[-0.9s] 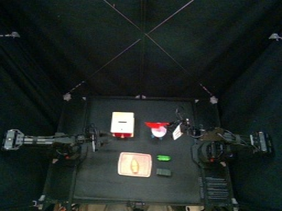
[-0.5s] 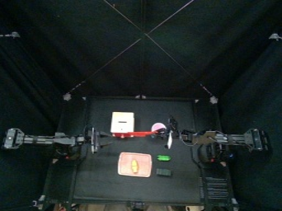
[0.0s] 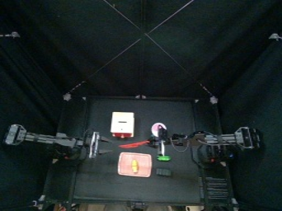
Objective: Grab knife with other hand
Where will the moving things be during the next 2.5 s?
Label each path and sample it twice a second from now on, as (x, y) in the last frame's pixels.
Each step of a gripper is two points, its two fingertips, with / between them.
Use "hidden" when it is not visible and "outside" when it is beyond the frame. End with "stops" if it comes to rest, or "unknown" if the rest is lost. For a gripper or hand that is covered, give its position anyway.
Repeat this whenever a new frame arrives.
robot's left gripper: (112, 142)/(110, 153) (117, 143)/(115, 154) (120, 144)/(119, 154) (120, 146)/(119, 151) (119, 147)/(119, 149) (119, 148)/(118, 149)
robot's right gripper: (146, 145)/(146, 144) (143, 145)/(143, 144) (143, 145)/(143, 144) (143, 145)/(143, 144) (144, 145)/(144, 144) (144, 152)/(144, 141)

